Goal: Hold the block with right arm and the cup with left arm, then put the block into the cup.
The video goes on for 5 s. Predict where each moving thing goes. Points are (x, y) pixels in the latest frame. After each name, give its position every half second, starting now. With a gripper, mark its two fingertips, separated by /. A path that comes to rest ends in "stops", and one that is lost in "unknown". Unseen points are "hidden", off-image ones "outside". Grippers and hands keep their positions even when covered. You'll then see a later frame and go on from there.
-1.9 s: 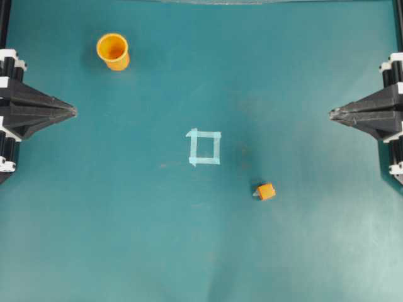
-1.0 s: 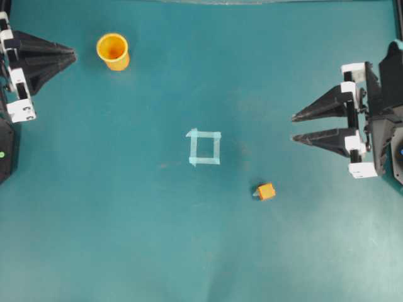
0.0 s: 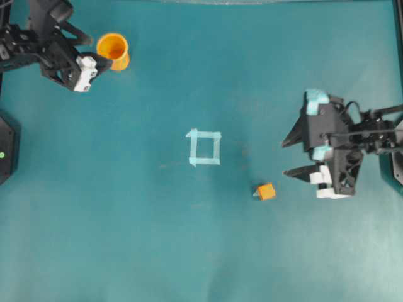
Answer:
orange cup: (113, 52) (113, 52) (116, 50) (128, 62) (174, 114) (203, 131) (208, 132) stops
orange block: (266, 191) (266, 191) (266, 191) (266, 191) (266, 191) (266, 191) hidden (225, 145) (219, 121) hidden hidden
robot's left gripper: (94, 37)/(117, 64) (97, 53)/(121, 77) (115, 47)/(139, 70) (127, 54)/(144, 73) (181, 113)/(186, 142) (214, 120)/(215, 152) (218, 122)/(218, 154) stops
robot's right gripper: (286, 182)/(282, 139) (276, 187)/(272, 144) (275, 186)/(271, 143) (275, 187)/(271, 145) (275, 208)/(267, 168) (271, 214)/(264, 176) (266, 210)/(261, 183) (228, 173)/(226, 141) (214, 135)/(215, 103) (206, 138)/(208, 98) (208, 143)/(209, 101)

